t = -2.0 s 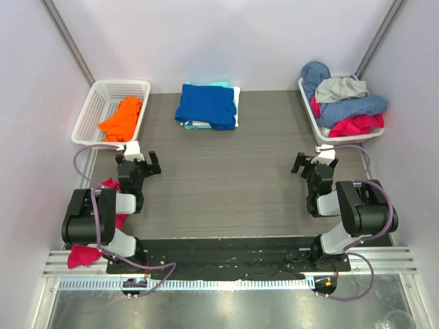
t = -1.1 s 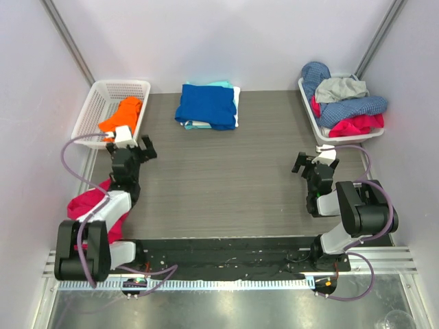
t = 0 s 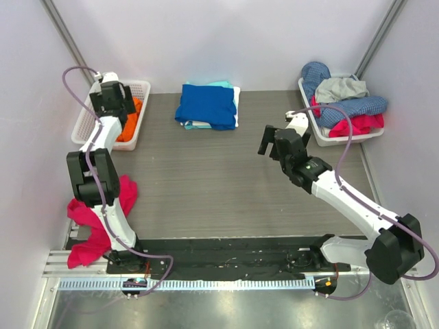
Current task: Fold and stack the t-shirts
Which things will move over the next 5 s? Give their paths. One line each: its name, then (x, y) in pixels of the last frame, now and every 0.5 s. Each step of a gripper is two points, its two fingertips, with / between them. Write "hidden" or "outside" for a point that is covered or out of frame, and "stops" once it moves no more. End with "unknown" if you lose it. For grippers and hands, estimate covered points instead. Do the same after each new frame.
orange t-shirt: (122, 121) (123, 121) (123, 121) (125, 113) (153, 112) (228, 163) (244, 201) (236, 205) (234, 207) stops
robot's left gripper: (103, 112)/(126, 107) (111, 125)/(131, 118) (125, 117)/(125, 117) (126, 100)/(126, 100) (158, 63)/(158, 63) (226, 97)/(226, 97) (198, 167)/(199, 167) (186, 157)/(186, 157) (186, 181)/(187, 181) (184, 188)/(184, 188) (183, 190)/(183, 190)
robot's right gripper: (265, 142)/(289, 146) (264, 151)/(288, 155) (261, 156)/(285, 159) (263, 154)/(287, 159) (270, 151)/(295, 157) (283, 148)/(307, 157) (284, 154)/(309, 162) (265, 169)/(289, 173) (239, 182)/(260, 184) (235, 187)/(253, 187) (235, 182)/(249, 182)

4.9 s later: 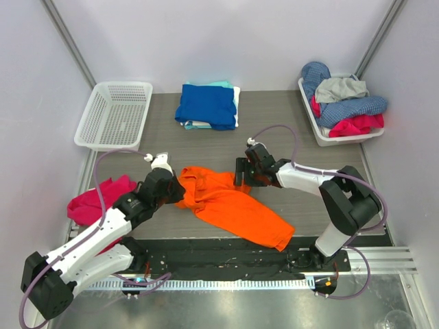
orange t-shirt: (233, 208) (233, 208) (235, 205) (247, 192) (251, 189) (251, 189) (251, 189) (251, 189) (251, 188) (239, 162) (230, 133)
robot's left gripper: (183, 189)/(184, 189) (183, 190)/(183, 190) (181, 182)/(181, 182) (172, 165)/(176, 164) (180, 169)/(191, 169) (196, 180)/(214, 179) (206, 177)/(224, 176) (213, 173)/(230, 172) (214, 179)/(214, 179) (179, 119)/(179, 119) (161, 105)/(162, 105)
robot's right gripper: (235, 183)/(251, 184) (240, 183)/(242, 183) (249, 165)/(249, 165) (276, 136)/(276, 136) (287, 144)/(287, 144) (286, 147)/(286, 147) (286, 147)/(286, 147) (287, 148)/(287, 148) (287, 149)/(287, 149) (299, 138)/(299, 138) (317, 127)/(317, 127)

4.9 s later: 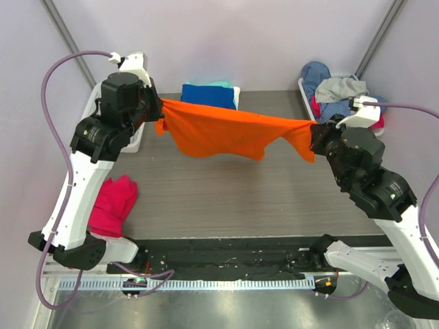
orange t-shirt: (230, 132) (227, 142) (224, 153) (245, 140) (212, 151) (217, 168) (224, 176) stops
robot's left gripper: (161, 101)/(162, 101) (160, 114)/(161, 114) (155, 116)/(155, 116) (179, 96)/(179, 96) (123, 110)/(124, 110) (180, 110)/(180, 110) (200, 121)/(213, 124) (189, 138)/(214, 144) (202, 205)/(223, 221) (212, 225)/(232, 243) (215, 228)/(231, 242)
robot's right gripper: (315, 125)/(315, 125) (320, 135)/(320, 135) (316, 140)/(316, 140) (323, 124)/(323, 124) (324, 136)/(324, 136) (294, 165)/(294, 165) (289, 165)/(289, 165) stops

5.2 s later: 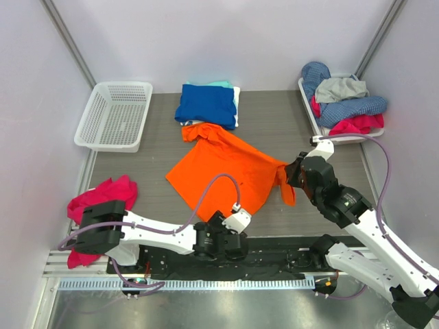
orange t-shirt: (226, 176) (226, 176) (226, 176) (226, 176) (227, 177) (226, 176) (223, 172) (220, 168) (219, 174) stops
robot's left gripper: (214, 228)/(229, 242) (214, 229)/(229, 242) (216, 230)/(230, 242) (213, 230)/(226, 241) (215, 229)/(226, 238) (224, 234)/(224, 234) (199, 201)/(199, 201) (168, 163)/(169, 163) (165, 162)/(165, 162) (166, 163)/(166, 163) (169, 164)/(170, 164)
robot's right gripper: (288, 167)/(288, 167) (287, 166)/(287, 166) (287, 166)/(287, 166) (286, 166)/(286, 166) (286, 166)/(286, 166) (286, 166)/(286, 166) (279, 171)/(279, 171) (256, 193)/(256, 193) (238, 202)/(254, 201) (267, 209)/(284, 213) (265, 226)/(278, 229)

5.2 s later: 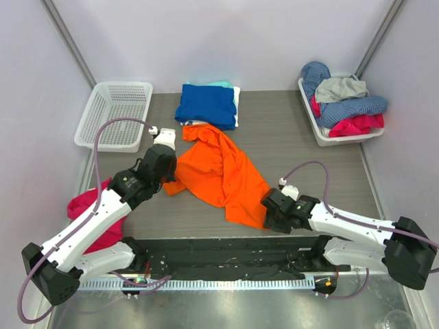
orange t-shirt: (219, 176) (219, 176) (219, 175) (205, 161) (214, 165) (216, 160) (218, 155) (224, 143) (223, 146) (222, 182) (228, 190)
robot's left gripper: (169, 166)/(169, 166) (168, 168)/(169, 168) (166, 170)/(167, 170) (147, 125)/(147, 125) (124, 108)/(124, 108) (118, 107)/(118, 107) (107, 105)/(107, 105) (143, 76)/(143, 76) (78, 127)/(78, 127) (111, 117)/(111, 117) (163, 130)/(163, 130)
robot's right gripper: (265, 226)/(275, 229) (263, 222)/(268, 224) (268, 220)/(268, 220) (284, 142)/(284, 142) (324, 91)/(324, 91) (322, 74)/(322, 74) (334, 66)/(334, 66) (309, 43)/(309, 43) (352, 73)/(352, 73) (334, 72)/(334, 72) (280, 111)/(280, 111)

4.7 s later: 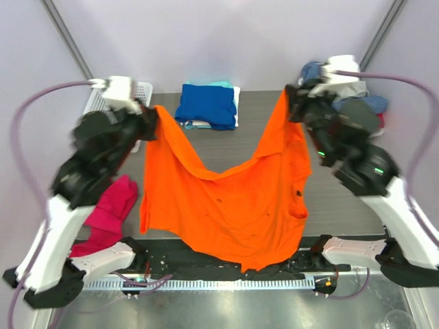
orange t-shirt: (228, 197) (228, 184) (228, 173) (228, 166) (235, 143) (232, 187) (234, 204) (231, 197) (230, 191) (230, 193) (230, 195)
robot's left gripper: (159, 108)/(159, 108) (158, 125)/(158, 125) (160, 110)/(160, 110) (157, 108)/(157, 108) (129, 127)/(129, 127) (78, 158)/(78, 158) (161, 141)/(162, 141) (167, 132)/(167, 132) (160, 132)/(161, 132) (160, 135)/(160, 135) (158, 148)/(158, 148)
robot's right gripper: (288, 84)/(288, 84) (279, 112)/(279, 112) (282, 95)/(282, 95) (292, 94)/(292, 94) (335, 87)/(335, 87) (397, 112)/(397, 112) (298, 107)/(298, 107) (285, 124)/(285, 124) (296, 118)/(296, 118) (296, 116)/(296, 116) (294, 148)/(294, 148)

